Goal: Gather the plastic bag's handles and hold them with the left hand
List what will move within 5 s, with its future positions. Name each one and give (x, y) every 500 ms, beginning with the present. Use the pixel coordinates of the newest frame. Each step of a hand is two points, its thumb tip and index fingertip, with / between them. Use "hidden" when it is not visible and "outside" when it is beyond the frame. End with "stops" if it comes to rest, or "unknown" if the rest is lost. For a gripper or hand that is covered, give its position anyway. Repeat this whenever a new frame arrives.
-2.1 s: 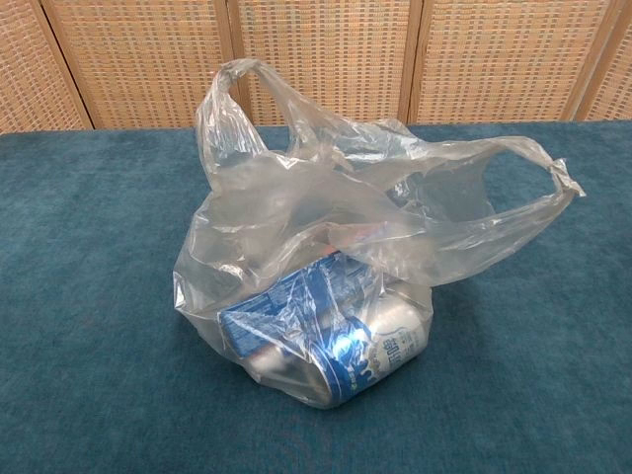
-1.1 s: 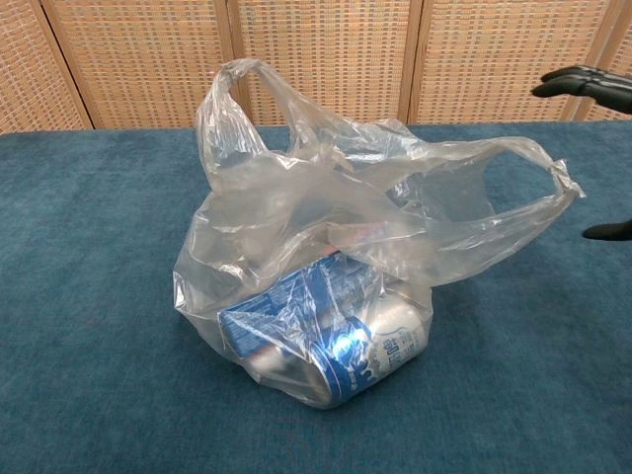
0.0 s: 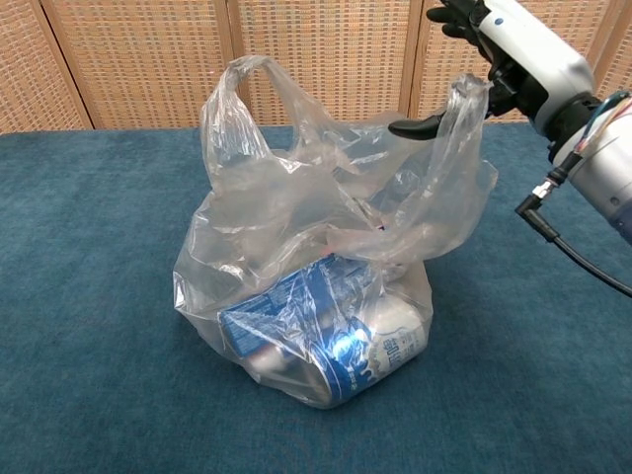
clear plastic bag with groceries: (324, 233) (324, 223) (321, 219) (322, 220) (321, 216) stops
left robot hand: outside outside outside outside (49, 67)/(143, 56) (98, 61)/(169, 91) (148, 41)/(228, 83) (176, 2)/(265, 51) (186, 0)/(290, 13) (155, 0)/(281, 9) (151, 0)/(294, 20)
right robot hand: (389, 126)/(411, 0) (390, 61)/(420, 0) (433, 2)/(434, 0) (431, 13)/(439, 0) (448, 4)/(459, 0) (450, 6)/(460, 0) (450, 4)/(461, 0) (454, 7)/(466, 0) (454, 18)/(469, 0) (462, 15)/(476, 0) (469, 6)/(484, 0)

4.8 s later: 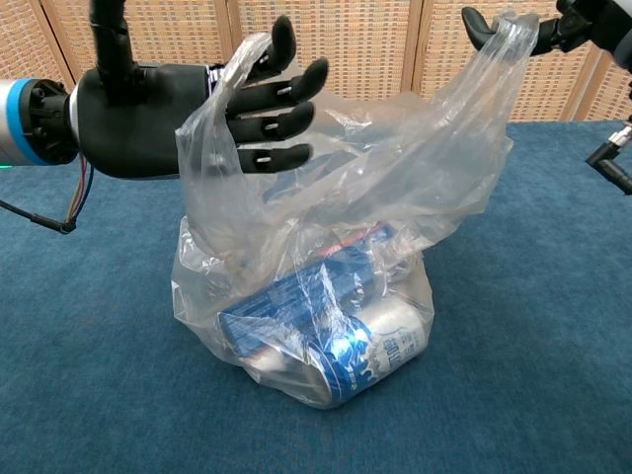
clear plastic bag with groceries: (326, 217) (323, 211) (322, 206) (321, 205) (318, 207) (319, 210) (320, 210) (322, 210) stops
left robot hand: (120, 0)/(283, 19) (197, 0)/(309, 21) (243, 23)/(326, 14) (287, 40)/(351, 19) (315, 14)/(383, 0) (368, 15)/(423, 0) (397, 7)/(436, 0) (436, 1)/(452, 0) (430, 0)/(459, 13) (425, 0)/(459, 17) (390, 0)/(443, 0)
right robot hand: (467, 10)/(481, 0) (471, 0)/(489, 0) outside outside outside outside outside outside outside (411, 14)/(434, 0) (523, 32)/(548, 0)

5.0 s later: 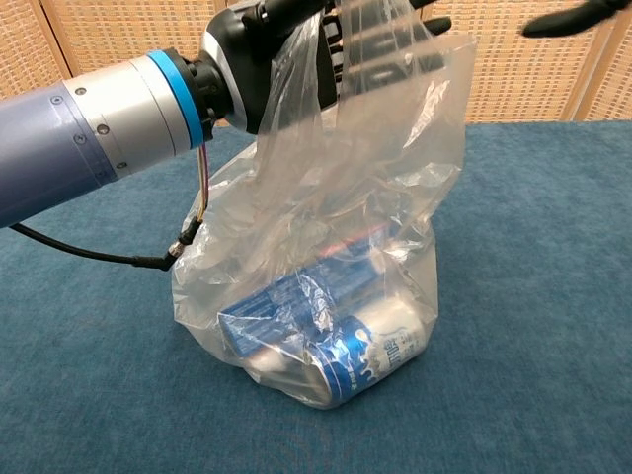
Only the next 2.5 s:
clear plastic bag with groceries: (322, 205) (320, 200) (311, 196) (296, 192) (274, 185) (259, 180)
left robot hand: (390, 0)/(443, 0) (390, 0)/(455, 0) (351, 0)/(418, 0) (289, 0)/(358, 0) outside outside

